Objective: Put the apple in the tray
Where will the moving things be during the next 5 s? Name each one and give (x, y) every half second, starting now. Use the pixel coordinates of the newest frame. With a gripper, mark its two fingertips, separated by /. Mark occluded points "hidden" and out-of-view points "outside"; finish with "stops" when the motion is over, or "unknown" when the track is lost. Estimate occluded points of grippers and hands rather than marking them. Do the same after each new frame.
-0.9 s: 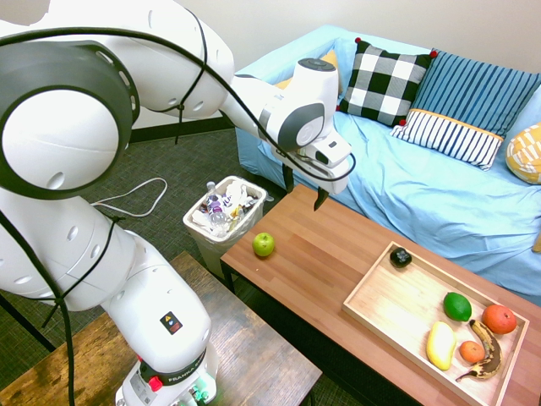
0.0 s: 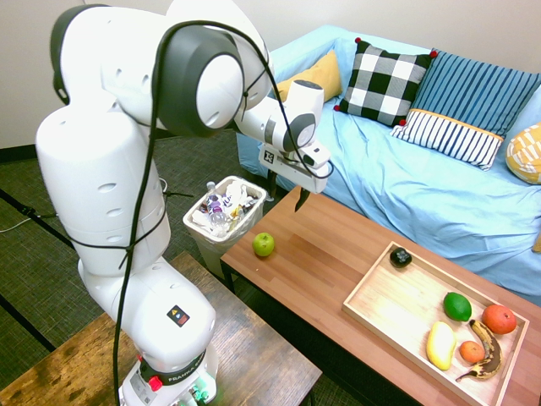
green apple: (263, 244) (263, 244) (263, 244) (263, 244) (264, 245) (271, 237) (318, 220) (390, 245) (423, 281) (423, 289) (422, 298)
gripper: (298, 208)/(276, 194) (287, 229)/(267, 216) (276, 243)/(256, 231) (274, 250)/(254, 239) (275, 252)/(255, 241) (275, 246)/(259, 237) (321, 216)/(304, 205) (401, 254)/(385, 237) (427, 294)/(413, 275) (421, 313)/(408, 294) (424, 314)/(411, 294)

